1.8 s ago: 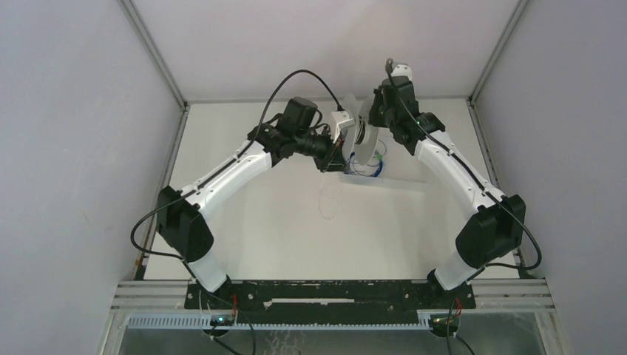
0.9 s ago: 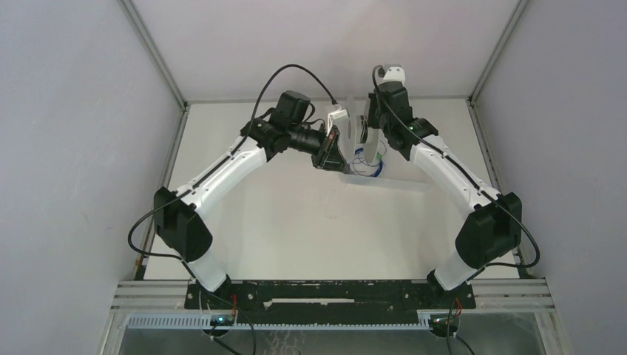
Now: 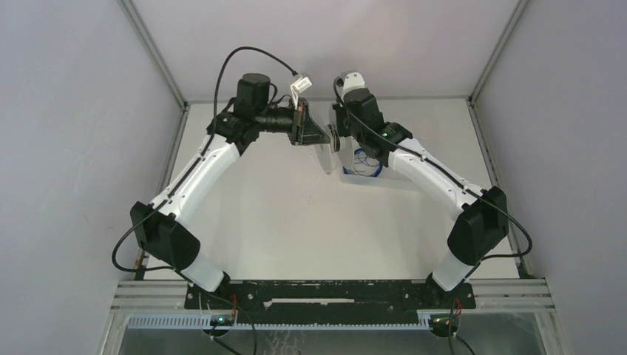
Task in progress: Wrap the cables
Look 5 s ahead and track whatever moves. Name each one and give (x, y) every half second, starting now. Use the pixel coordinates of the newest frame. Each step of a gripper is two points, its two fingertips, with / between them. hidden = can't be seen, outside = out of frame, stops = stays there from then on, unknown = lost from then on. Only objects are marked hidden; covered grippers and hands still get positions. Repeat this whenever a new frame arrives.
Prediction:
white plastic spool: (333, 139) (323, 145) (324, 151) (332, 149) (336, 145) (334, 139) (334, 137) (338, 130) (343, 125) (349, 120) (352, 123)
thin white cable: (330, 142) (306, 141) (307, 135) (309, 139) (309, 140) (303, 127) (302, 124) (305, 118) (311, 113) (318, 110) (325, 110)
robot's left gripper: (330, 139)/(330, 139) (307, 121)/(307, 121) (296, 127)/(296, 127) (290, 139)/(291, 139) (291, 148)/(296, 152) (287, 148)/(295, 154) (295, 160)/(300, 169) (299, 169)/(299, 169) (303, 180)/(303, 181) (304, 186)/(304, 186) (309, 219)/(309, 219)
robot's right gripper: (342, 118)/(342, 118) (331, 123)/(331, 123) (329, 129)/(329, 129) (340, 126)/(340, 126) (344, 120)/(344, 120) (347, 114)/(347, 114) (347, 113)/(347, 113) (351, 108)/(351, 108) (358, 100)/(358, 100) (362, 99)/(362, 99) (374, 100)/(374, 100)

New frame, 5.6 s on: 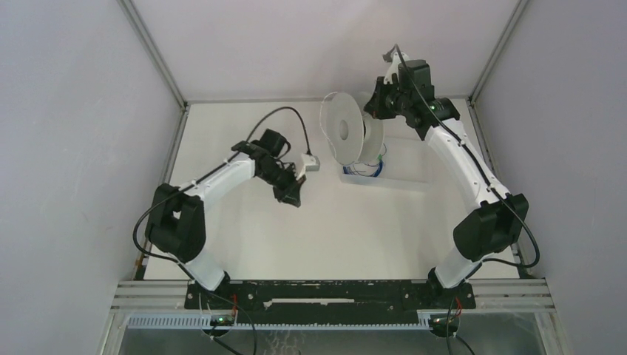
white plastic spool: (354, 128) (359, 129) (362, 130) (370, 124) (367, 142) (361, 149) (349, 154) (345, 160) (356, 140) (358, 114) (366, 110)
thin white cable: (328, 114) (318, 134) (310, 125) (339, 151) (330, 135) (314, 111) (292, 96) (279, 96) (295, 107) (308, 110) (324, 124)
robot's left gripper: (300, 205)/(300, 205) (279, 164)/(279, 164) (285, 158)/(285, 158) (304, 210)/(304, 210) (314, 164)/(314, 164) (285, 86)/(285, 86) (245, 36)/(245, 36) (221, 49)/(221, 49) (228, 98)/(228, 98) (254, 138)/(254, 138) (276, 155)/(276, 155)
robot's right gripper: (368, 108)/(368, 108) (373, 108)/(373, 108) (376, 110)/(376, 110) (392, 95)/(392, 95) (381, 120)/(381, 120) (365, 128)/(365, 128) (350, 135)/(350, 135) (352, 137)/(352, 137) (370, 117)/(370, 117) (377, 92)/(377, 92) (387, 90)/(387, 90)

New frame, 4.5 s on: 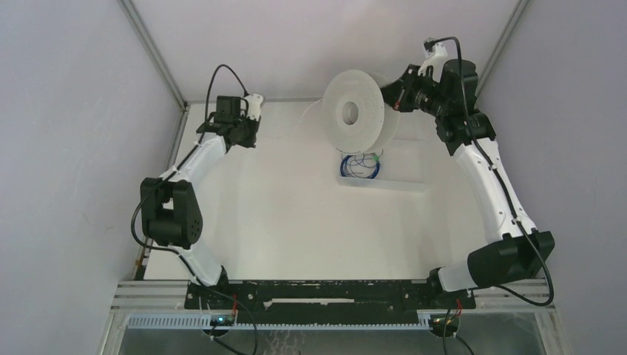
white plastic spool: (359, 112) (367, 110) (375, 109) (376, 111) (365, 116) (348, 134) (335, 146) (325, 153) (328, 141) (333, 130) (338, 122)
thin white cable: (309, 110) (325, 125) (342, 140) (353, 153) (350, 149) (333, 132) (318, 125) (306, 121) (305, 127) (309, 135) (319, 137)
robot's left gripper: (256, 140)/(256, 140) (276, 155)/(276, 155) (299, 185)/(299, 185) (318, 206)/(318, 206) (338, 189)/(338, 189) (326, 136)/(326, 136) (306, 104)/(306, 104) (286, 102)/(286, 102) (284, 131)/(284, 131) (296, 146)/(296, 146) (316, 152)/(316, 152)
robot's right gripper: (378, 92)/(378, 92) (388, 91)/(388, 91) (401, 85)/(401, 85) (396, 99)/(396, 99) (378, 99)/(378, 99) (354, 118)/(354, 118) (333, 130)/(333, 130) (330, 131)/(330, 131) (340, 116)/(340, 116) (347, 111)/(347, 111) (356, 104)/(356, 104)

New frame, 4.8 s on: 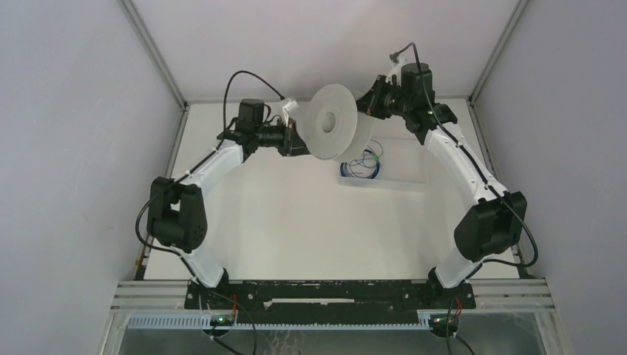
white plastic spool: (337, 123) (342, 120) (345, 119) (345, 120) (341, 135) (336, 147) (341, 137) (342, 131) stops
thin white cable: (320, 136) (316, 139) (320, 113) (331, 67) (345, 83) (339, 186) (327, 174) (328, 168) (331, 170) stops
robot's left gripper: (313, 151)/(313, 151) (316, 153)/(318, 154) (294, 165)/(297, 171) (291, 146)/(294, 153) (284, 122)/(291, 136) (299, 125)/(308, 141) (285, 146)/(296, 156) (298, 165)/(305, 174) (306, 169)/(310, 180) (313, 183)/(312, 193) (314, 193)/(313, 197)
robot's right gripper: (353, 106)/(353, 106) (360, 102)/(360, 102) (363, 103)/(363, 103) (362, 104)/(362, 104) (355, 116)/(355, 116) (346, 125)/(346, 125) (353, 113)/(353, 113) (354, 111)/(354, 111) stops

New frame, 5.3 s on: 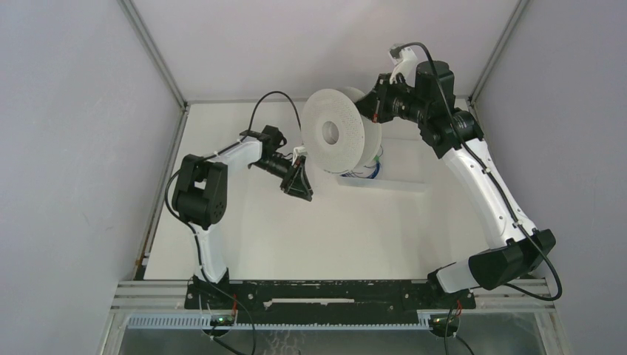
white plastic spool: (341, 129) (351, 123) (361, 116) (365, 119) (358, 135) (348, 154) (341, 156) (330, 165) (329, 165) (334, 150) (339, 136)
thin white cable: (335, 172) (339, 164) (343, 157) (347, 157) (343, 156) (328, 141) (316, 128) (303, 124) (299, 132) (306, 141) (314, 147)
robot's left gripper: (313, 194)/(312, 199) (312, 198)/(312, 198) (317, 204)/(317, 204) (331, 202)/(331, 202) (342, 164)/(342, 164) (325, 141)/(325, 141) (306, 125)/(306, 125) (293, 114)/(293, 114) (289, 131)/(289, 131) (298, 150)/(298, 150) (306, 153)/(306, 153)
robot's right gripper: (354, 106)/(354, 106) (363, 101)/(363, 101) (382, 96)/(382, 96) (383, 101)/(383, 101) (366, 121)/(366, 121) (353, 134)/(353, 134) (347, 136)/(347, 136) (333, 142)/(333, 142) (335, 140)/(335, 140) (342, 127)/(342, 127) (355, 116)/(355, 116)

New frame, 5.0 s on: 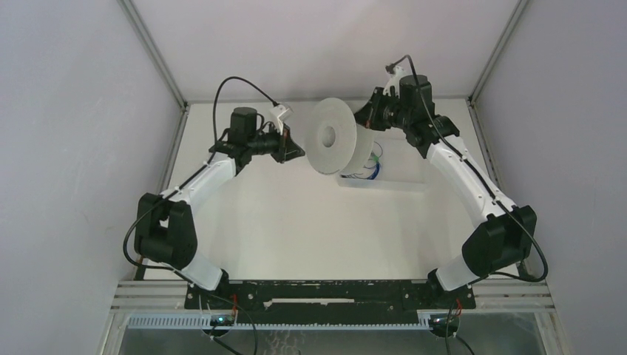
white plastic spool: (339, 136) (343, 130) (349, 127) (351, 122) (355, 122) (359, 128) (360, 131) (354, 134) (344, 132) (336, 132) (336, 134)
thin white cable: (313, 147) (322, 148) (330, 150) (335, 150) (344, 148) (354, 144) (357, 140) (351, 142) (343, 141) (338, 137) (338, 138)
robot's left gripper: (305, 153)/(305, 153) (315, 156)/(315, 156) (325, 161)/(325, 161) (329, 164)/(329, 164) (333, 168)/(333, 168) (349, 173)/(349, 173) (349, 168)/(349, 168) (342, 172)/(342, 172) (340, 166)/(340, 166) (334, 160)/(334, 160) (335, 158)/(335, 159)
robot's right gripper: (354, 117)/(354, 117) (361, 113)/(361, 113) (368, 112)/(368, 112) (370, 106)/(370, 106) (372, 106)/(372, 106) (375, 114)/(375, 114) (374, 117)/(374, 117) (365, 122)/(365, 122) (351, 123)/(351, 123) (347, 119)/(347, 119) (343, 122)/(343, 122)

